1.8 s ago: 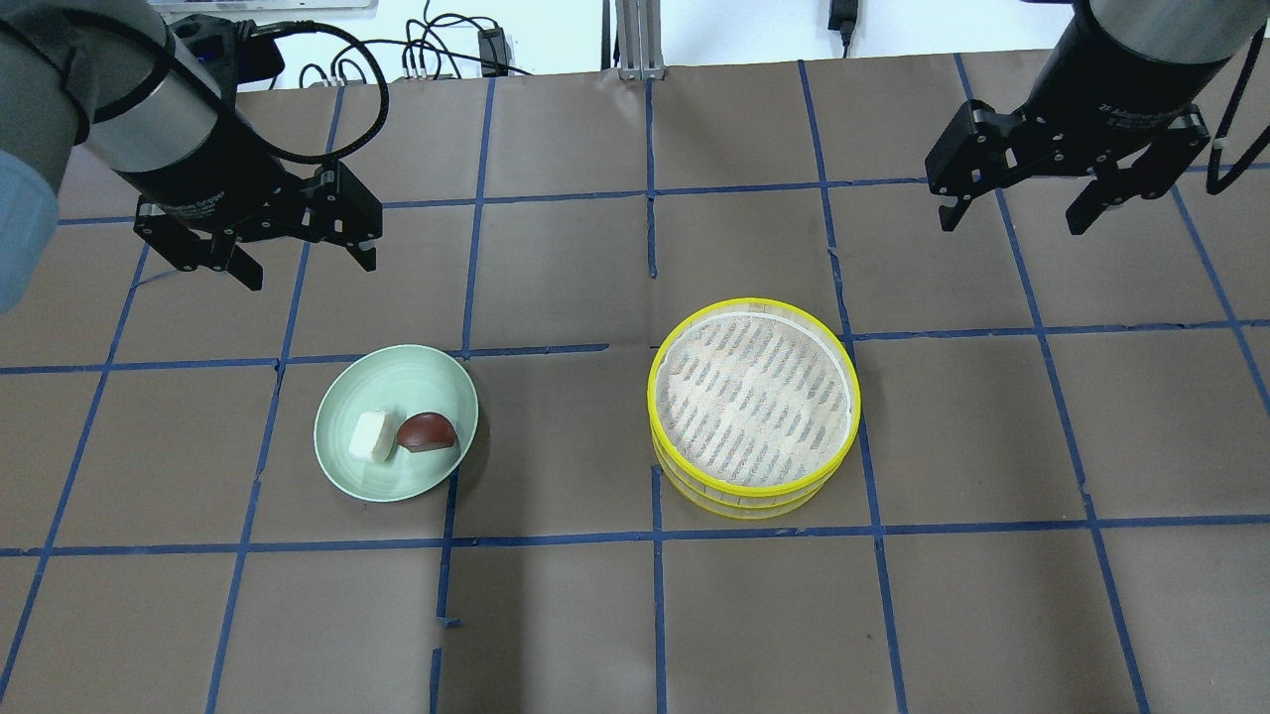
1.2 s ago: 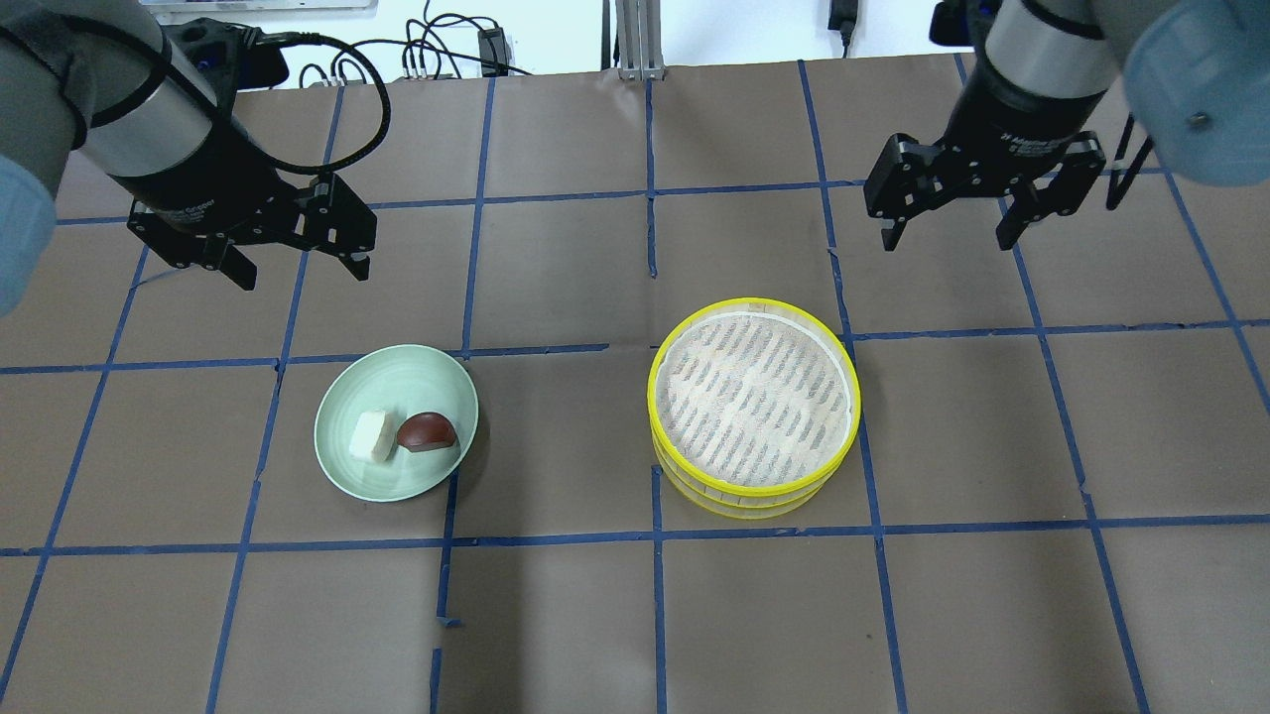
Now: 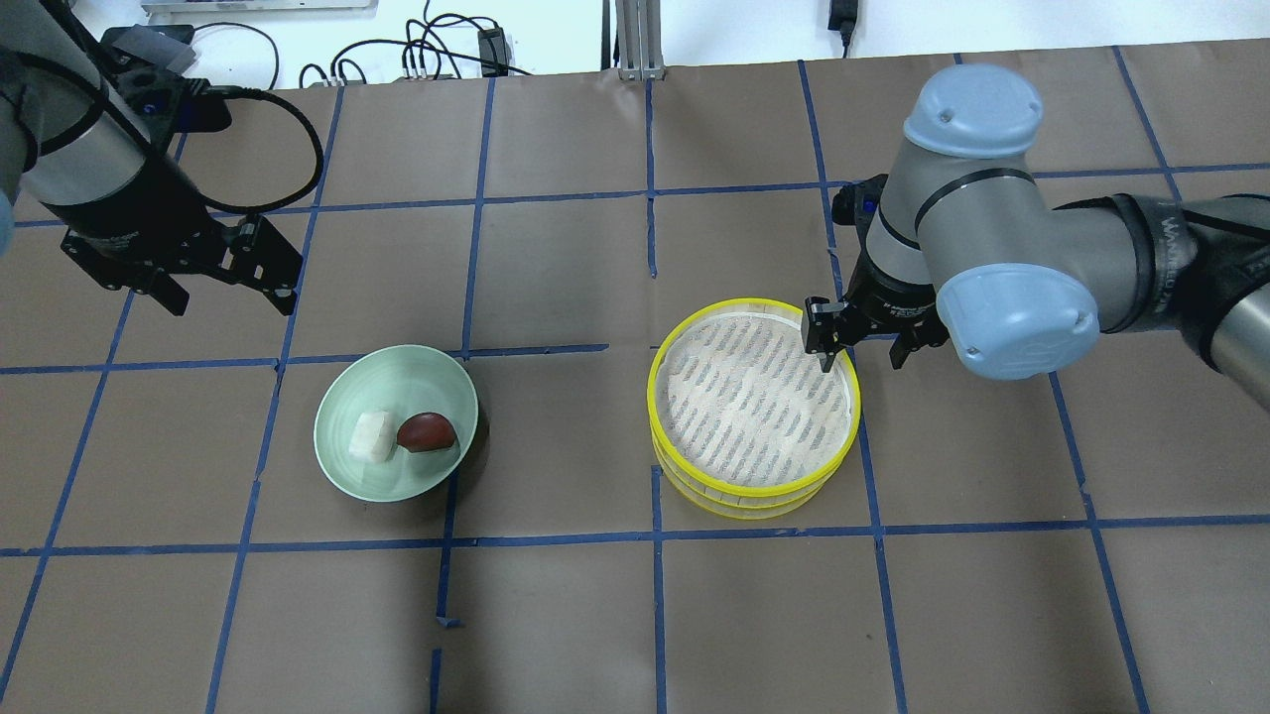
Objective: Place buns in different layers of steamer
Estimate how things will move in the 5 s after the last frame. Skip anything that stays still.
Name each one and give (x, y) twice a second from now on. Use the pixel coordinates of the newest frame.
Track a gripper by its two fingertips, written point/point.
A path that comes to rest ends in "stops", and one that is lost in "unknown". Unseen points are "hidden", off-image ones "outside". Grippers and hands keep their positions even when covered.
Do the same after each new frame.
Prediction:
yellow-rimmed steamer layer: (754, 401) (754, 401) (754, 400) (754, 391) (773, 356) (866, 303) (965, 289) (1063, 275) (1084, 272) stops
robot's left gripper: (192, 308)/(291, 307) (193, 354)/(288, 353) (238, 387)/(323, 385) (289, 422)/(367, 416) (312, 423)/(386, 418) (306, 425)/(377, 424) (309, 431)/(379, 430) (324, 436)/(383, 434) (347, 444)/(383, 442) (358, 430)/(360, 430) (329, 397)/(331, 397)
robot's right gripper: (829, 358)/(897, 356) (835, 375)/(881, 374) (845, 377)/(868, 376) (853, 375)/(861, 375) (869, 343)/(877, 342) (975, 294)/(984, 294) (1144, 257)/(1154, 257) (1218, 259)/(1230, 259) stops

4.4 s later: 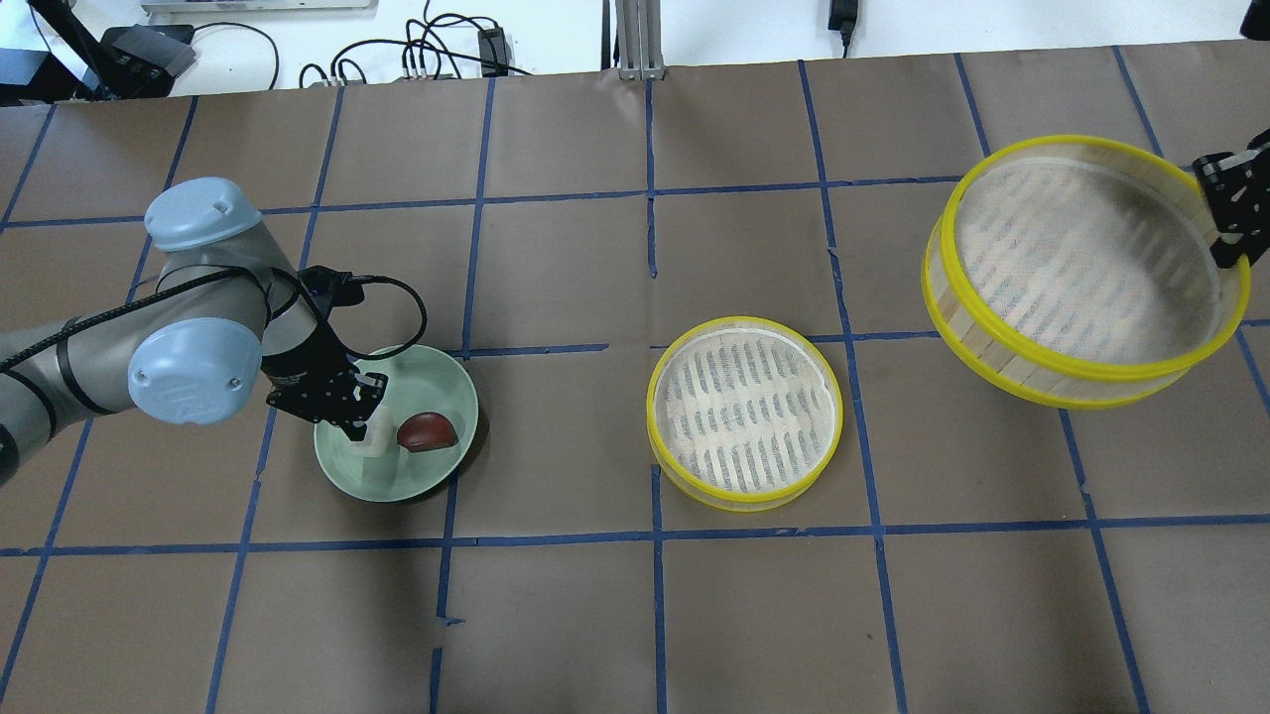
white bun: (371, 432) (370, 432) (369, 432) (369, 432) (369, 432) (368, 432) (368, 431) (358, 392) (381, 330) (530, 267) hidden
robot's left gripper: (359, 436)/(364, 435) (330, 397)/(331, 397) (319, 414)/(364, 414) (321, 429)/(384, 429) (329, 437)/(390, 437) (336, 438)/(395, 438) (356, 441)/(380, 441) (347, 412)/(353, 412) (362, 330)/(367, 330) (561, 258)/(565, 257) (686, 315)/(690, 313)

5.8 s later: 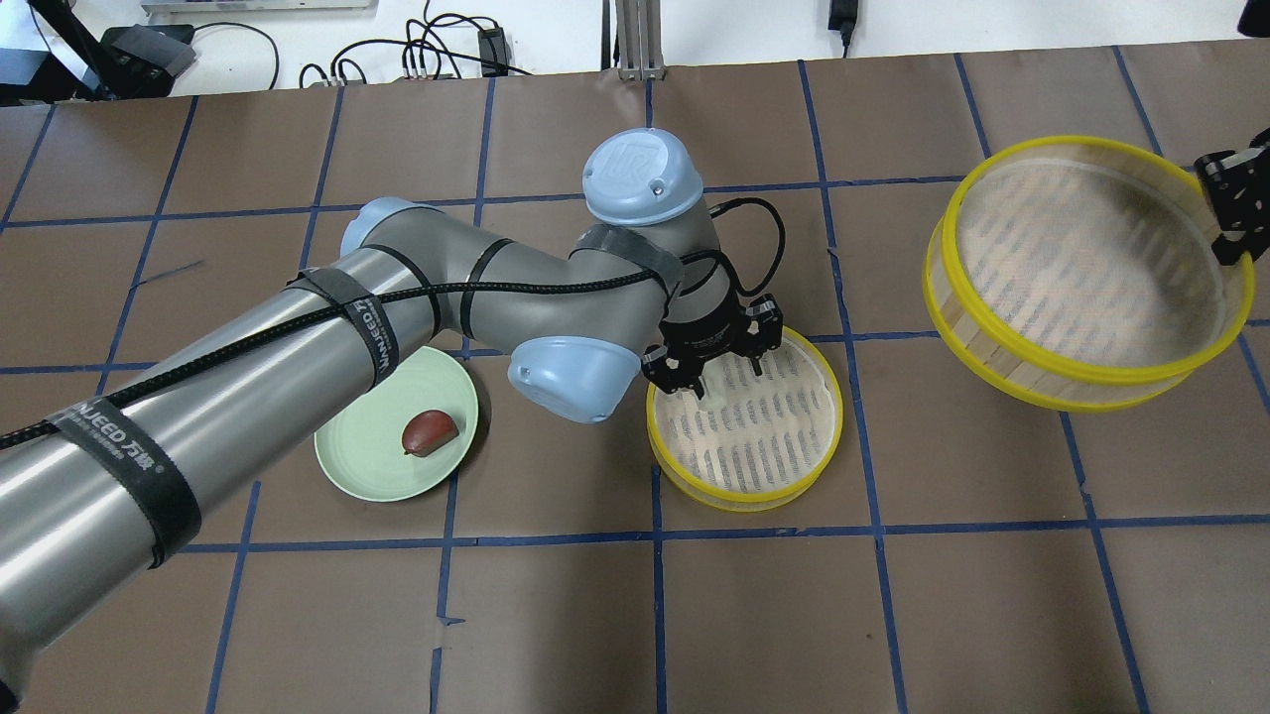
yellow-rimmed steamer layer: (1089, 274) (1045, 274) (1001, 275) (957, 276) (829, 306) (762, 337) (747, 367) (745, 379) (747, 385) stops
robot's left gripper: (706, 390)/(752, 370) (688, 390)/(764, 358) (615, 337)/(695, 321) (434, 303)/(514, 299) (367, 368)/(446, 369) (354, 406)/(431, 407) (364, 404)/(439, 405) (377, 399)/(448, 400) (391, 423)/(460, 423) (402, 428)/(459, 428) (433, 432)/(446, 432)
robot's right gripper: (1223, 256)/(1235, 256) (1224, 255)/(1235, 255) (1199, 249)/(1210, 249) (1015, 253)/(1025, 252) (899, 283)/(908, 282) (873, 309)/(881, 309) (850, 344)/(857, 343) (846, 356)/(854, 355) stops

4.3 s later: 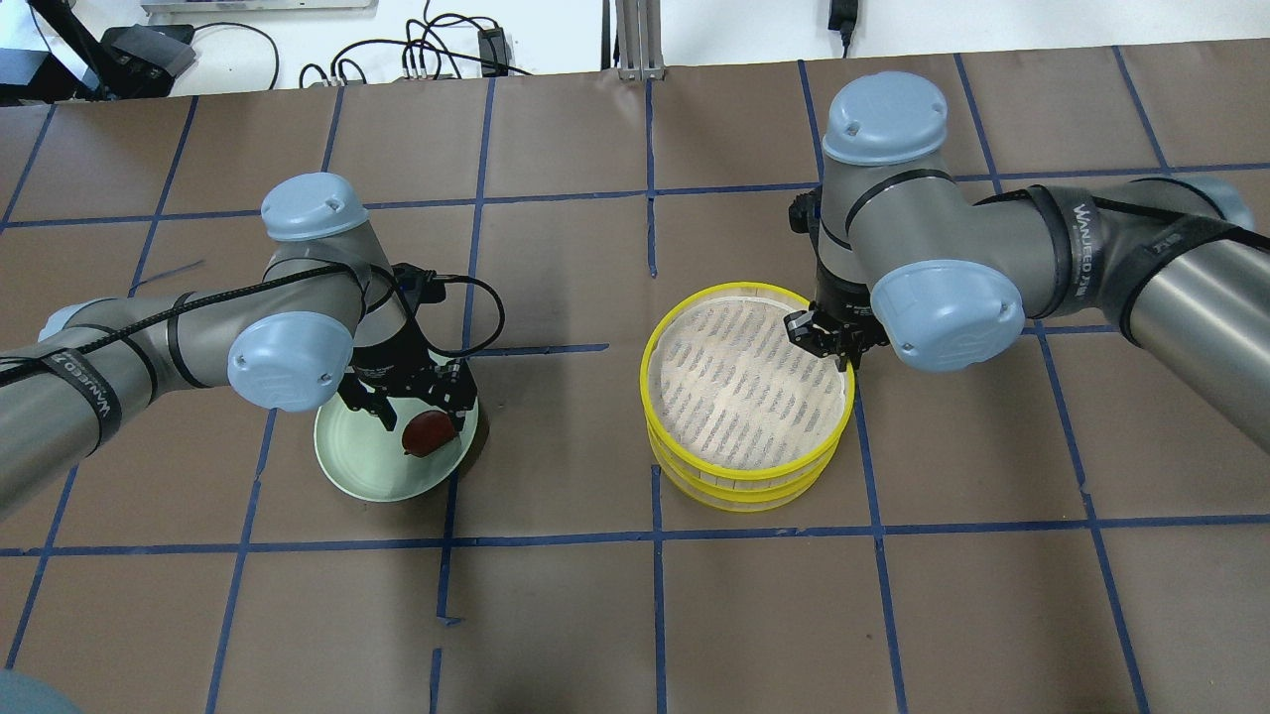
brown bun: (431, 432) (440, 432) (433, 406) (426, 373) (504, 304) (633, 289) (700, 335) (706, 348) stops
robot's left gripper: (396, 426)/(461, 426) (424, 432)/(451, 431) (433, 422)/(438, 422) (418, 356)/(423, 356) (490, 304)/(494, 303) (623, 283)/(628, 281) (714, 320)/(721, 317) (691, 335)/(756, 292) (531, 263)/(610, 249) (350, 263)/(437, 251) (249, 286)/(351, 273)
robot's right gripper: (847, 359)/(854, 358) (847, 364)/(855, 362) (850, 365)/(858, 363) (840, 368)/(870, 362) (845, 294)/(935, 283) (883, 259)/(992, 256) (887, 239)/(999, 240) (900, 199)/(1013, 200) (913, 171)/(1027, 173) stops

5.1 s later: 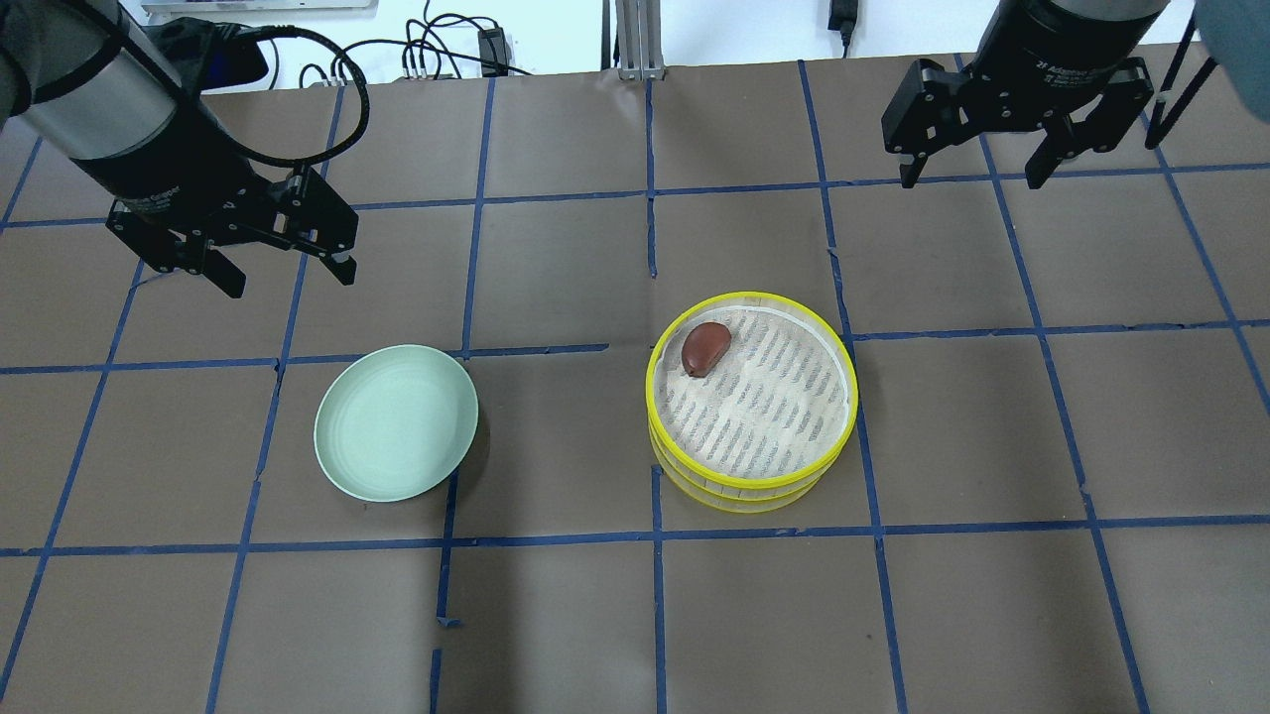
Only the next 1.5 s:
robot's left gripper: (247, 290)/(349, 277) (240, 297)/(344, 286) (239, 264)/(342, 251) (262, 252)/(360, 235)

